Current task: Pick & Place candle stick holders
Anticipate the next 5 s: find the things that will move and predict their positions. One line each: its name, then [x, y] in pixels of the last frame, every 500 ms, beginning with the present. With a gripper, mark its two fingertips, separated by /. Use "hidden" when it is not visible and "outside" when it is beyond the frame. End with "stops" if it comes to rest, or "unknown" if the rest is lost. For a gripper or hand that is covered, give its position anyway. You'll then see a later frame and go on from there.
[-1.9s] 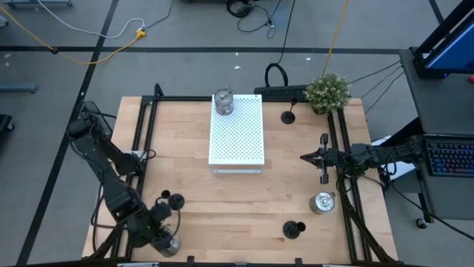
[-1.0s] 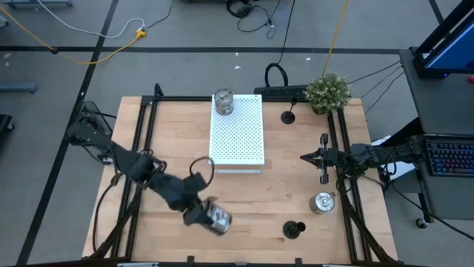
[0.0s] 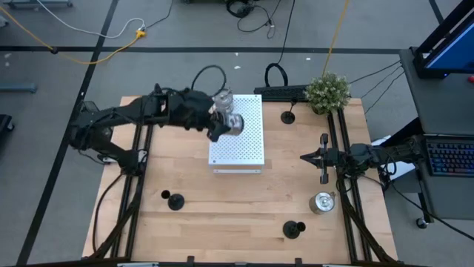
glass candle holder: [230, 124] [238, 110] [246, 97] [240, 102] [231, 111] [223, 118] stops
robot's left gripper: [220, 116]/[230, 125] [236, 93]/[248, 104] [241, 85]/[253, 98] [221, 104]/[230, 119] [216, 109]/[226, 123] [214, 110]/[224, 124] [214, 108]/[224, 122] [214, 108]/[224, 122] [214, 108]/[224, 122] [215, 107]/[226, 122] [209, 93]/[221, 106]

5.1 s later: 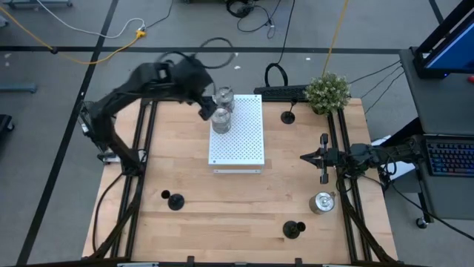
robot's left gripper: [205, 90]/[217, 104] [182, 86]/[194, 100] [185, 101]/[193, 116] [191, 125]/[194, 139] [187, 134]/[188, 148] [189, 147]/[191, 157] [190, 143]/[192, 154] stops
robot's right gripper: [300, 157]/[300, 157] [300, 157]/[300, 157] [300, 157]/[300, 157] [300, 157]/[300, 157] [308, 146]/[308, 146] [312, 135]/[312, 135] [303, 140]/[303, 140] [313, 149]/[313, 148] [326, 168]/[330, 161] [326, 169]/[332, 162] [323, 172]/[330, 163]

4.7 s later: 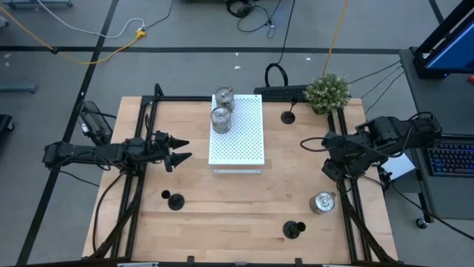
glass candle holder: [322, 202] [322, 202] [322, 202] [322, 202] [322, 202] [322, 202] [322, 202] [323, 205] [324, 210] [325, 215] [325, 216]
robot's right gripper: [323, 170]/[329, 163] [323, 174]/[332, 161] [327, 184]/[340, 170] [329, 197]/[343, 185] [320, 204]/[334, 194] [317, 204]/[331, 194] [316, 204]/[329, 193] [317, 208]/[328, 195] [317, 214]/[327, 202] [318, 220]/[325, 206] [319, 222]/[323, 206]

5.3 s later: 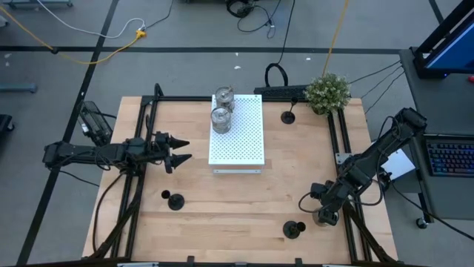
glass candle holder: [325, 216] [325, 216] [328, 216] [332, 217] [335, 217] [337, 217] [337, 215] [335, 213] [330, 211] [328, 210] [324, 208]
robot's right gripper: [319, 223]/[322, 206] [319, 223]/[322, 206] [320, 222]/[323, 206] [329, 225]/[331, 207] [333, 225]/[334, 207] [339, 226]/[341, 208] [345, 226]/[347, 207] [337, 223]/[338, 204] [334, 222]/[335, 203] [331, 220]/[333, 201] [329, 219]/[332, 201]

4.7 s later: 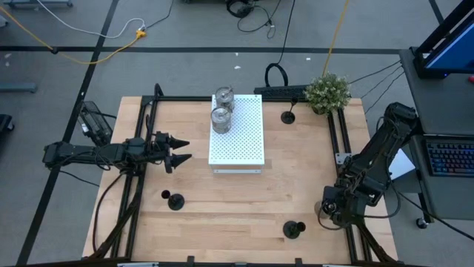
glass candle holder: [327, 209] [323, 207] [319, 205] [317, 205] stops
robot's right gripper: [330, 219]/[333, 201] [328, 219]/[331, 200] [320, 216]/[324, 200] [317, 219]/[322, 203] [319, 220]/[325, 205] [322, 217]/[328, 205] [324, 207]/[331, 194] [324, 206]/[331, 193] [325, 206]/[330, 192] [326, 207]/[329, 192] [332, 224]/[327, 207]

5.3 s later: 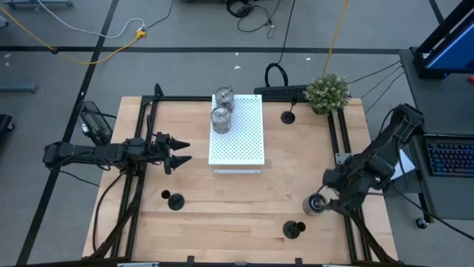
robot's right gripper: [326, 206]/[329, 188] [317, 206]/[322, 187] [316, 210]/[322, 191] [315, 214]/[320, 195] [318, 214]/[322, 195] [319, 210]/[323, 190] [318, 210]/[322, 190] [316, 212]/[319, 192] [316, 211]/[318, 191] [311, 208]/[313, 188] [309, 209]/[310, 190]

